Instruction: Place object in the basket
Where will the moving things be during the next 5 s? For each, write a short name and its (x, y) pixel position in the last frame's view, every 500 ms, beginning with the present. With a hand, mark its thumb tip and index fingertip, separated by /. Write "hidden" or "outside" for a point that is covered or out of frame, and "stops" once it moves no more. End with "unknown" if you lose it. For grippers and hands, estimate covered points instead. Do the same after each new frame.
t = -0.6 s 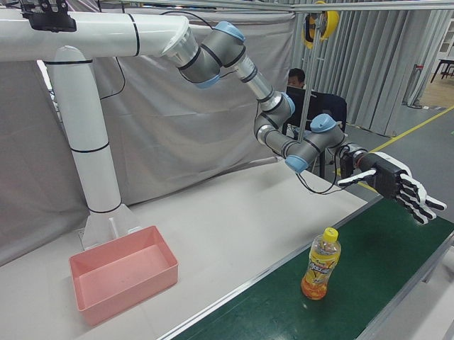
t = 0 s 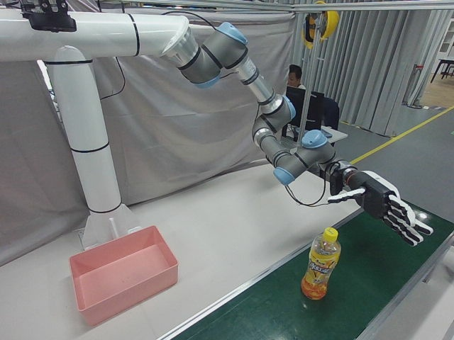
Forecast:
yellow-capped iced tea bottle: (321, 266) (321, 266) (321, 266) (317, 264) (308, 260) (300, 256) (247, 250) (193, 244) (140, 237) (139, 239) (138, 241)
robot hand: (328, 200)/(432, 232) (313, 215)/(413, 254) (297, 229)/(395, 276) (288, 239)/(368, 281) (285, 244)/(333, 268) (282, 249)/(299, 256) (233, 237)/(238, 250) (184, 225)/(178, 245) (135, 213)/(118, 239) (133, 215)/(114, 250) (130, 217)/(110, 261)

